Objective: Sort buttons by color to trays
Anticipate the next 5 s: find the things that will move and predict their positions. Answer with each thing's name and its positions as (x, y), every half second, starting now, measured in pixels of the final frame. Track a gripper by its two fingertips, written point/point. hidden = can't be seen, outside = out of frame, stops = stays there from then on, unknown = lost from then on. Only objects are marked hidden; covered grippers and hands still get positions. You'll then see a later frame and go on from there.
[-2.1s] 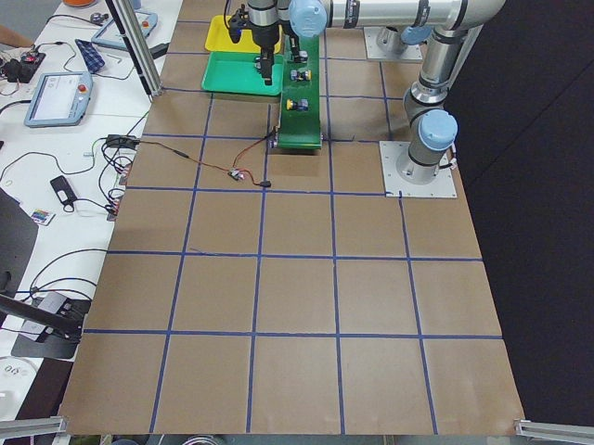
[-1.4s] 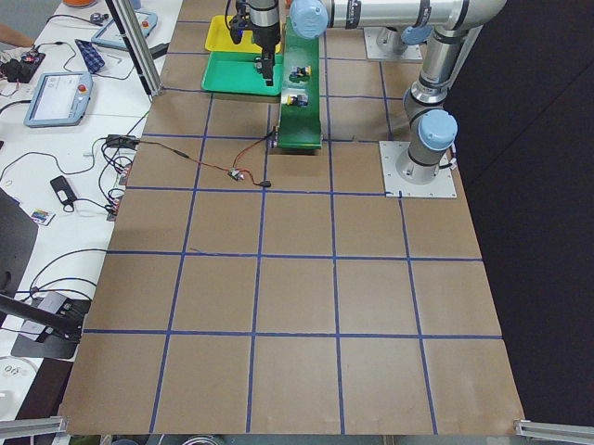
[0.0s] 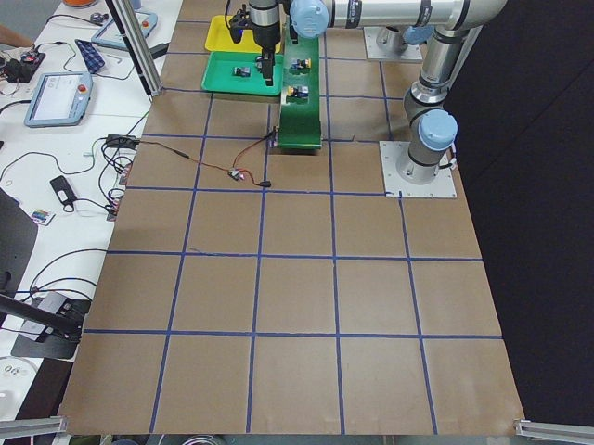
yellow push button: (297, 92) (298, 88) (298, 85) (298, 82) (298, 79) (298, 76) (298, 73) (298, 70) (298, 67) (298, 65) (298, 62)
robot's right gripper: (296, 44)/(298, 28) (298, 62)/(299, 48) (296, 64)/(298, 51) (295, 59)/(297, 53) (290, 43)/(292, 37) (279, 32)/(281, 26) (269, 29)/(272, 21) (282, 12)/outside (296, 19)/(299, 5) (299, 39)/(303, 27) (301, 52)/(305, 40)

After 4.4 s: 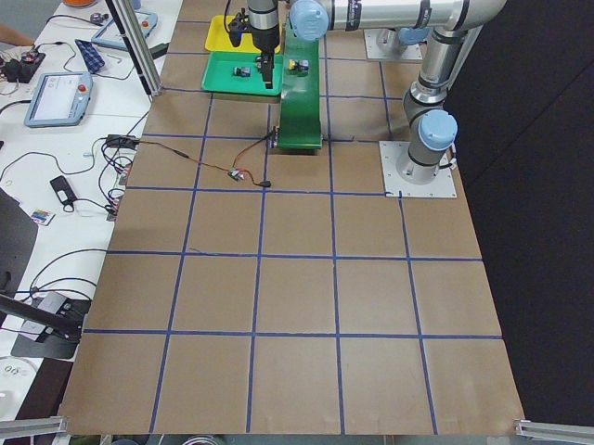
robot's right gripper: (298, 37)/(302, 24) (301, 50)/(305, 38) (301, 59)/(305, 46) (302, 60)/(304, 54) (295, 52)/(297, 47) (276, 30)/(278, 24) (265, 22)/(266, 16) (262, 22)/(263, 9) outside outside outside

